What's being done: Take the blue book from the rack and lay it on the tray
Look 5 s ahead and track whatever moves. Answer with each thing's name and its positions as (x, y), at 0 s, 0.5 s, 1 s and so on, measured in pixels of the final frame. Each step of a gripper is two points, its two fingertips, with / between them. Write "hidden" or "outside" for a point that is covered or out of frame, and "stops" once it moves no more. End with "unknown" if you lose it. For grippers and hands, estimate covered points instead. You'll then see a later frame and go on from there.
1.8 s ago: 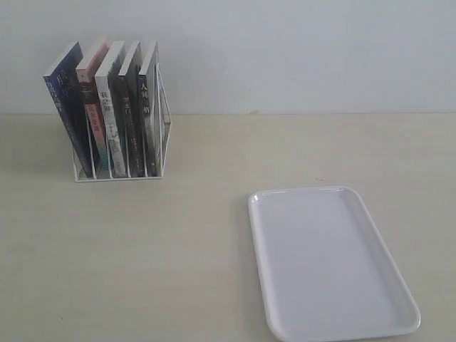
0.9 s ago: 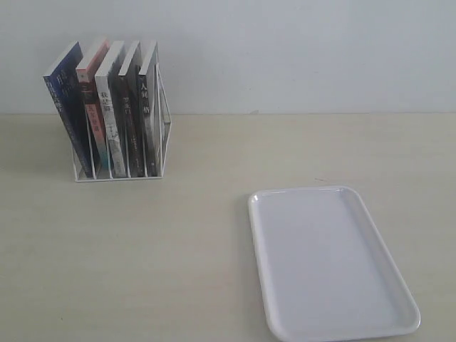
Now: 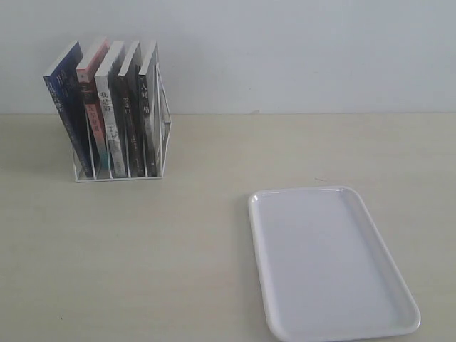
black book with white lettering: (150, 108) (150, 108) (150, 108) (150, 108) (150, 108) (150, 108) (150, 108) (150, 108) (150, 108) (149, 108) (144, 99)
black robot gripper: outside outside outside outside outside (128, 28)/(155, 29) (132, 38)/(158, 39) (134, 52)/(159, 53) (133, 65)/(157, 66) (133, 75)/(152, 76) (130, 63)/(142, 65)

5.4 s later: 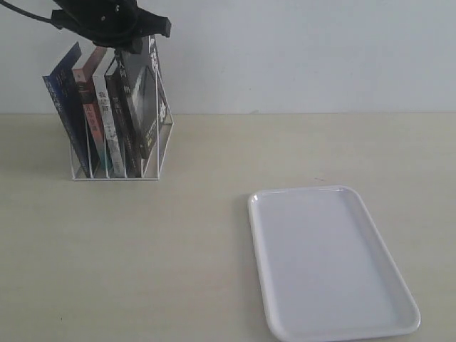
black book with white lettering: (142, 89) (135, 70) (131, 58) (134, 62) (142, 89) (146, 104) (148, 110) stops
black robot gripper: (126, 52)/(137, 53) (116, 30)/(127, 31) (111, 14)/(122, 16) (114, 17)/(126, 19) (124, 47)/(136, 48) (129, 60)/(145, 61) (122, 63)/(142, 65) (108, 60)/(131, 62) (93, 57)/(120, 59) (86, 52)/(113, 54) (79, 47)/(105, 49)

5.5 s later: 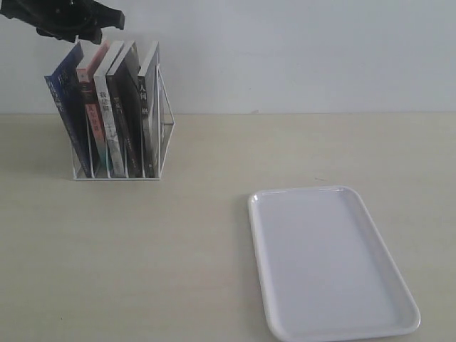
pink and teal book: (97, 103) (97, 103) (97, 103) (95, 103) (93, 103) (89, 90) (83, 69) (83, 71) (85, 77) (90, 93) (96, 110)
black robot gripper: (71, 41)/(98, 43) (73, 49)/(98, 51) (75, 61)/(99, 62) (77, 63)/(98, 65) (78, 62)/(96, 64) (71, 44)/(88, 46) (62, 19)/(79, 20) (62, 20)/(79, 22) (66, 27)/(82, 29) (69, 37)/(90, 39) (72, 48)/(99, 48)

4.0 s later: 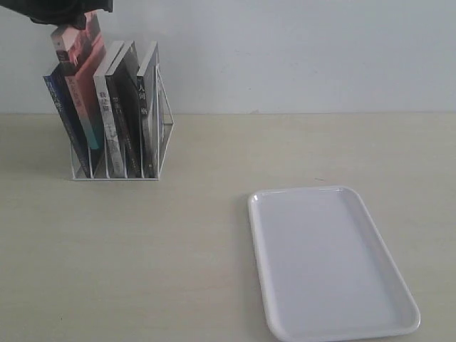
blue book: (73, 109) (74, 109) (75, 109) (75, 109) (75, 109) (75, 109) (74, 109) (71, 109) (61, 87) (50, 57) (46, 26)
pink and teal book: (85, 77) (90, 93) (96, 110) (96, 110) (96, 110) (96, 110) (96, 110) (91, 110) stops
black robot gripper: (66, 27)/(82, 29) (69, 37)/(90, 39) (72, 48)/(99, 48) (43, 39)/(72, 39) (32, 45)/(61, 47) (43, 58)/(71, 59) (50, 68)/(73, 69) (51, 68)/(67, 69) (42, 41)/(55, 42) (29, 6)/(41, 8) outside

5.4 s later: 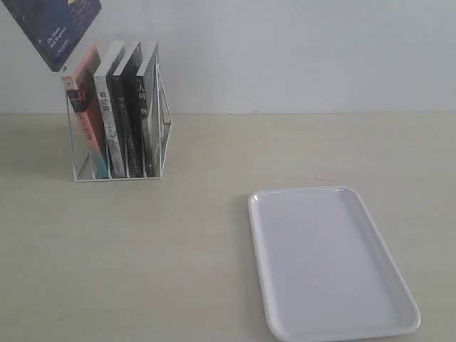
blue book: (48, 9) (113, 41) (177, 73) (236, 112) (285, 172) (316, 205) (325, 224) (328, 241) (325, 243) stops
black robot gripper: outside outside outside (225, 47)/(233, 49) (278, 106)/(284, 108) (308, 138)/(315, 141) (317, 159)/(324, 161) (322, 178)/(330, 180) (320, 179)/(327, 181) (317, 181)/(328, 178) (315, 174)/(327, 169)

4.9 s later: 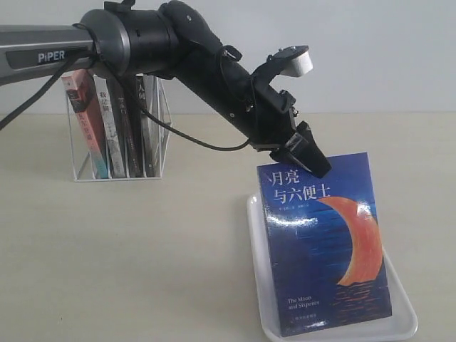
blue book: (323, 242) (324, 249) stops
black robot gripper: (315, 178)/(327, 173) (315, 157)/(326, 152) (307, 148)/(316, 142) (297, 157)/(305, 149) (292, 184)/(299, 171) (281, 224)/(287, 206) (268, 268)/(274, 245) (213, 177)/(216, 147) (131, 141)/(129, 111) outside outside

